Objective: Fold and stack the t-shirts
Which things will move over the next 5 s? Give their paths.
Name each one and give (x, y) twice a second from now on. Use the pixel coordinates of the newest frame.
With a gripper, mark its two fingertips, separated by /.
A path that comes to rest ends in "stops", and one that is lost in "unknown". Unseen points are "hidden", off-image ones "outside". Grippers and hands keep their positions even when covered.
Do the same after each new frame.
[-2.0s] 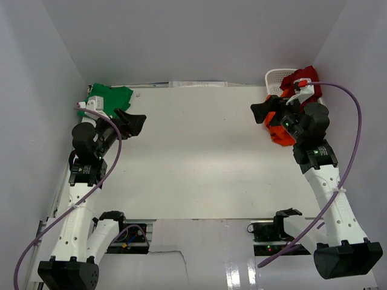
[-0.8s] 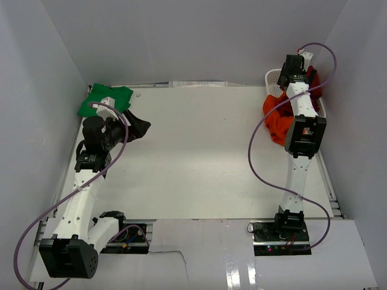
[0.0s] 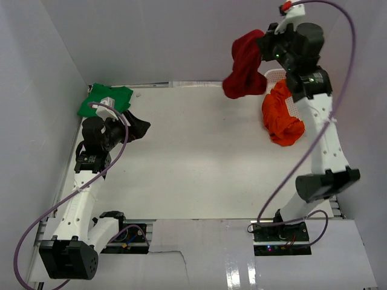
dark red t-shirt: (246, 66) (180, 182) (178, 195) (178, 195) (178, 195) (175, 163) (175, 151) (180, 150) (183, 150) (188, 152) (188, 152)
robot's left gripper: (134, 127)/(149, 123) (131, 128)/(147, 124) (121, 130)/(138, 122) (107, 139)/(119, 124) (103, 139)/(114, 123) (102, 138)/(112, 122) (106, 140)/(116, 125) (121, 140)/(133, 127) (120, 142)/(132, 129) stops
robot's right gripper: (259, 39)/(259, 39) (221, 142)/(236, 140) (198, 189)/(212, 178) (180, 221)/(189, 204) (173, 224)/(176, 217) (197, 148)/(198, 148) (204, 154)/(220, 148) (182, 143)/(195, 135) (203, 137)/(203, 137) (227, 188)/(245, 184) (206, 112)/(225, 109)

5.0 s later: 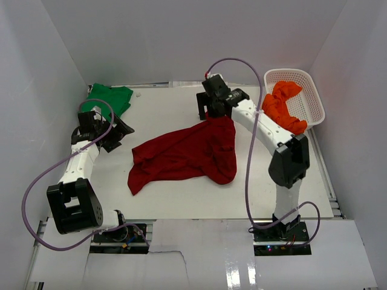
dark red t-shirt: (188, 152) (188, 152) (188, 152) (188, 152) (190, 150) (190, 153) (189, 155) (189, 155) (189, 155) (185, 146) (177, 145)
robot's left gripper: (121, 143)/(133, 130) (129, 143)/(142, 132) (129, 144)/(142, 133) (128, 145)/(142, 134) (135, 151)/(149, 142) (137, 149)/(149, 141) (146, 150)/(163, 157) (141, 149)/(155, 158) (149, 157)/(151, 158) (145, 129)/(145, 129) (117, 117)/(117, 117)
robot's right gripper: (205, 116)/(223, 113) (208, 114)/(224, 107) (199, 117)/(211, 107) (205, 114)/(205, 114) (215, 92)/(215, 92) (248, 124)/(248, 124) (240, 121)/(240, 121) (234, 121)/(234, 121) (234, 122)/(234, 122) (232, 106)/(232, 106) (240, 108)/(240, 108)

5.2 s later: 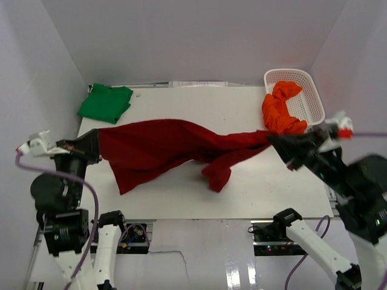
dark red t-shirt: (174, 149) (197, 179) (192, 91) (189, 118) (188, 144) (196, 134) (217, 157) (196, 148) (205, 72) (193, 116) (194, 135)
robot's left gripper: (96, 126)/(96, 126) (118, 113)/(118, 113) (110, 47)/(110, 47) (107, 101)/(107, 101) (133, 156)/(133, 156) (98, 93)/(98, 93) (80, 78)/(80, 78) (119, 90)/(119, 90) (114, 46)/(114, 46) (137, 145)/(137, 145) (136, 173)/(136, 173)
robot's right gripper: (266, 131)/(266, 131) (247, 95)/(247, 95) (262, 34)/(262, 34) (255, 104)/(255, 104) (242, 169)/(242, 169) (274, 99)/(274, 99) (309, 71)/(309, 71) (271, 72)/(271, 72) (284, 35)/(284, 35) (242, 156)/(242, 156) (255, 185)/(255, 185)

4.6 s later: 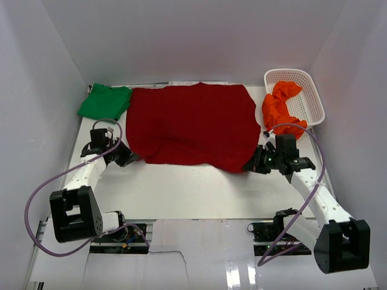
dark red t-shirt: (193, 125) (195, 137) (195, 142) (195, 137) (194, 134) (194, 133) (194, 133) (194, 133) (194, 133) (195, 135) (195, 139)
robot's left gripper: (140, 157)/(140, 157) (133, 175)/(133, 175) (128, 177)/(128, 177) (121, 154)/(121, 154) (128, 146)/(128, 146) (135, 135)/(135, 135) (124, 157)/(137, 144) (133, 164)/(145, 151) (140, 159)/(151, 147) (121, 182)/(135, 169) (113, 174)/(129, 161)
robot's right gripper: (243, 167)/(243, 167) (258, 188)/(258, 188) (265, 167)/(265, 167) (267, 142)/(267, 142) (258, 125)/(258, 125) (249, 110)/(249, 110) (247, 122)/(265, 124) (246, 158)/(260, 158) (247, 158)/(261, 158) (247, 163)/(265, 164) (251, 182)/(271, 180)

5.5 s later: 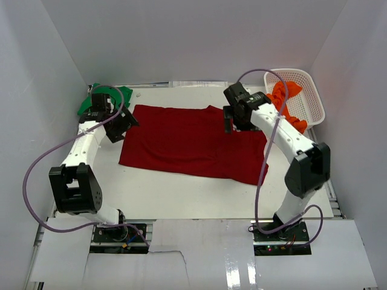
dark red t-shirt: (195, 143) (195, 143) (195, 143) (195, 143) (193, 145) stops
robot's left gripper: (125, 137)/(139, 125) (140, 108)/(151, 99) (150, 110)/(158, 102) (149, 111)/(158, 104) (156, 121)/(166, 114) (153, 123)/(164, 116) (152, 124)/(163, 117) (150, 125)/(162, 118) (148, 125)/(160, 117) stops
robot's right gripper: (233, 133)/(253, 131) (224, 110)/(240, 111) (228, 111)/(241, 113) (232, 118)/(232, 118) (216, 129)/(216, 129) (210, 150)/(223, 145) (215, 137)/(225, 135) (206, 147)/(216, 140) (206, 148)/(214, 141) (203, 146)/(210, 141) (208, 143)/(208, 143)

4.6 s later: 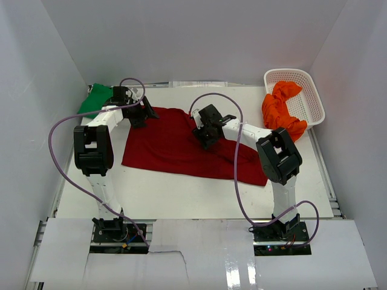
dark red t-shirt: (189, 147) (191, 145) (195, 143) (197, 141) (198, 139) (198, 139) (198, 139) (198, 137) (197, 141) (196, 144) (195, 148)
robot's left gripper: (147, 125)/(159, 118) (147, 126)/(159, 119) (148, 128)/(159, 120) (140, 118)/(151, 109) (135, 108)/(145, 100) (139, 107)/(144, 103) (141, 105)/(141, 105) (129, 101)/(129, 101) (131, 107)/(131, 107) (134, 108)/(134, 108) (128, 108)/(128, 108)
robot's right gripper: (203, 147)/(210, 141) (209, 141)/(209, 141) (231, 91)/(231, 91) (230, 90)/(230, 90) (235, 85)/(235, 85) (236, 84)/(236, 84) (235, 82)/(235, 82) (238, 83)/(238, 83) (240, 96)/(240, 96) (243, 109)/(243, 109) (248, 118)/(248, 118)

